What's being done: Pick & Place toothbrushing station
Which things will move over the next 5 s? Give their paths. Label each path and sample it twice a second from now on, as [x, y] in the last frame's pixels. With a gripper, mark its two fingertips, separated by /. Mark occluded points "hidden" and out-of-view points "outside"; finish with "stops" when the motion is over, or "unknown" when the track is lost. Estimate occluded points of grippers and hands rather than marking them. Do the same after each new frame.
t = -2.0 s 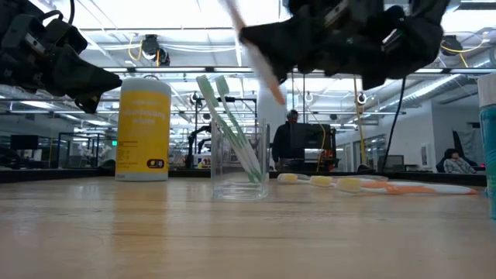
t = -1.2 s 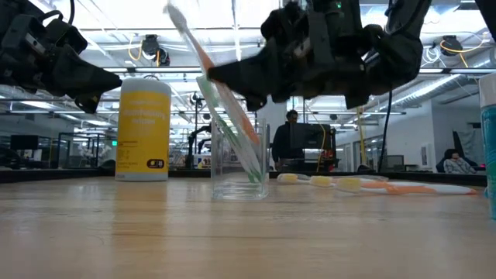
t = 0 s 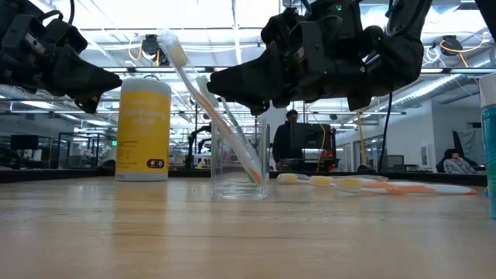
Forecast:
orange and white toothbrush: [406, 188] [406, 188] [406, 188] [406, 188] [406, 188] [406, 188] [407, 188] [406, 188] [392, 182] [367, 165] [329, 128]
right gripper: [208, 85]/[212, 77] [245, 79]/[250, 75] [305, 117]/[303, 114] [343, 150]/[330, 149] [358, 184]/[337, 179] [353, 196]/[335, 190] [344, 195]/[332, 189] [341, 194]/[332, 188] [327, 180]/[321, 175] [303, 147]/[301, 143] [272, 94]/[274, 92]

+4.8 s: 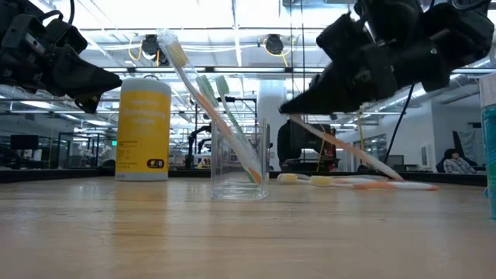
orange and white toothbrush: [343, 145] [309, 102] [274, 58] [235, 23] [226, 64] [218, 106] [217, 119] stops
right gripper: [281, 111]/[282, 108] [260, 69]/[261, 67] [239, 28]/[241, 27] [209, 0]/[212, 0] [195, 21]/[198, 23] [181, 42]/[183, 46] [183, 53]/[187, 58] [184, 55]/[191, 65] [184, 46]/[190, 59] [195, 43]/[198, 54] [245, 71]/[248, 68]

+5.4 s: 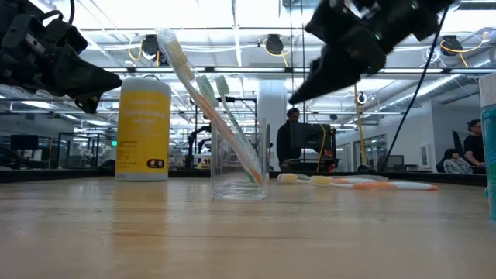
right gripper: [291, 103]/[289, 100] [325, 148]/[322, 143] [332, 141]/[327, 136] [415, 135]/[403, 132] [486, 153]/[475, 150] [494, 179]/[494, 175] [494, 191]/[487, 186] [494, 195]/[482, 191] [494, 199]/[476, 195] [490, 197]/[457, 194] [480, 191]/[428, 189]

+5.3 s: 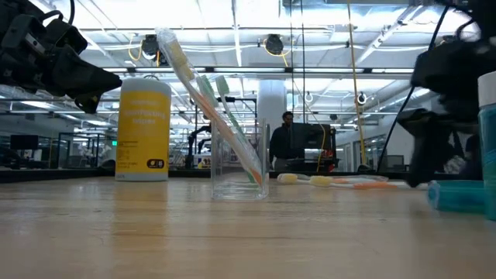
small blue mouthwash bottle: [467, 196] [467, 196] [465, 196] [458, 196] [454, 196] [454, 196] [453, 196] [452, 197] [450, 197] stops
right gripper: [474, 188]/[412, 186] [490, 151]/[424, 151] [494, 194]/[470, 191] [491, 196]/[438, 193] [488, 198]/[419, 195] [488, 198]/[420, 195] [487, 197]/[419, 194] [486, 196]/[423, 193] [485, 194]/[427, 191] [483, 199]/[421, 196] [478, 199]/[428, 195]

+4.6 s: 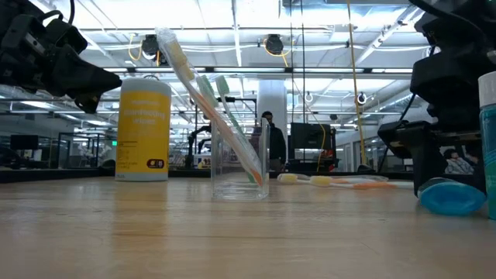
orange toothbrush in clear wrapper: [209, 110] [209, 110] [209, 110] [209, 110] [210, 110] [211, 110] [211, 109] [206, 110] [199, 110] [194, 111] [193, 111]
orange and white toothbrush: [217, 122] [217, 122] [217, 122] [217, 122] [217, 122] [218, 122] [218, 122] [214, 123] [209, 125] [206, 126] [205, 126]
small blue mouthwash bottle: [450, 197] [444, 196] [428, 192] [420, 180] [377, 163] [326, 145] [275, 128] [257, 121] [247, 117] [244, 117] [253, 124]
clear plastic toothbrush holder: [240, 160] [240, 160] [240, 160] [240, 160] [241, 160] [241, 160] [242, 160] [237, 160] [232, 160] [228, 160] [226, 160]
right gripper: [482, 200]/[420, 197] [477, 199]/[430, 195] [470, 197]/[436, 192] [464, 187]/[433, 182] [417, 166]/[392, 161] [361, 143]/[342, 138] [304, 119]/[291, 115] [284, 112]/[272, 107] [273, 109]/[261, 103] [270, 109]/[257, 102] [277, 112]/[263, 107]

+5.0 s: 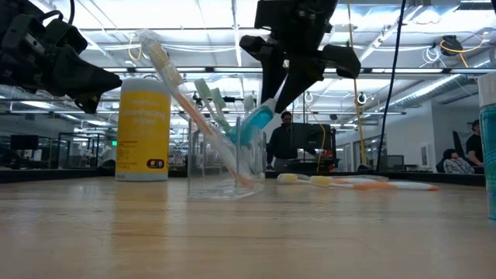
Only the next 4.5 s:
small blue mouthwash bottle: [253, 124] [244, 142] [243, 151] [245, 152] [244, 152] [239, 153] [228, 153] stops
right gripper: [277, 112]/[263, 107] [274, 110]/[257, 104] [276, 100]/[258, 94] [286, 98]/[268, 95] [290, 119]/[273, 117] [278, 134]/[262, 129] [268, 129]/[253, 123] [311, 141]/[299, 137] [327, 164]/[315, 160] [324, 184]/[313, 179]

